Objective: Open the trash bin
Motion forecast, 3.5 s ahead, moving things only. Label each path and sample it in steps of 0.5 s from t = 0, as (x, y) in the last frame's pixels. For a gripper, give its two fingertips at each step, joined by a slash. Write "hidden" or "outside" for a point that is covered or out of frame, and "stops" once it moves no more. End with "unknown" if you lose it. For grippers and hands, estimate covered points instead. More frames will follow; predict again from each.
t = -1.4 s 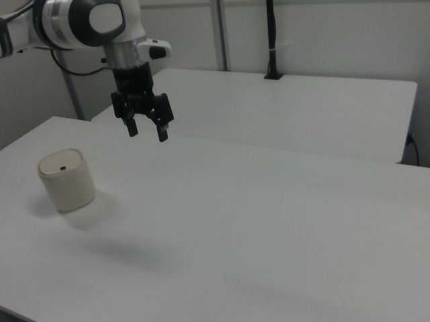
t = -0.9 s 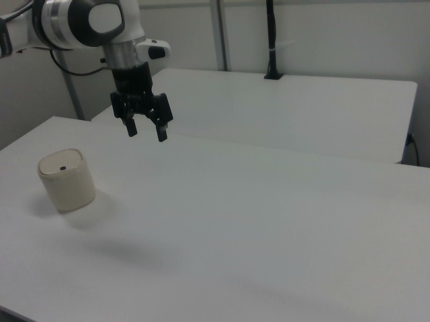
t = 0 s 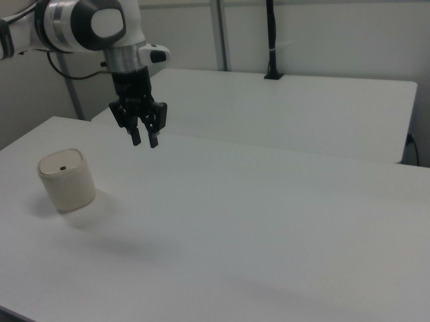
cream trash bin with lid: (67, 180) (67, 180) (67, 180) (65, 180) (63, 180) (62, 177) (61, 173) (60, 171)
gripper: (156, 146)/(139, 144) (119, 142)/(119, 142) (79, 151)/(79, 151) (61, 162)/(60, 162) (53, 169)/(53, 169) (70, 156)/(68, 156) (136, 144)/(123, 144) (160, 142)/(133, 139)

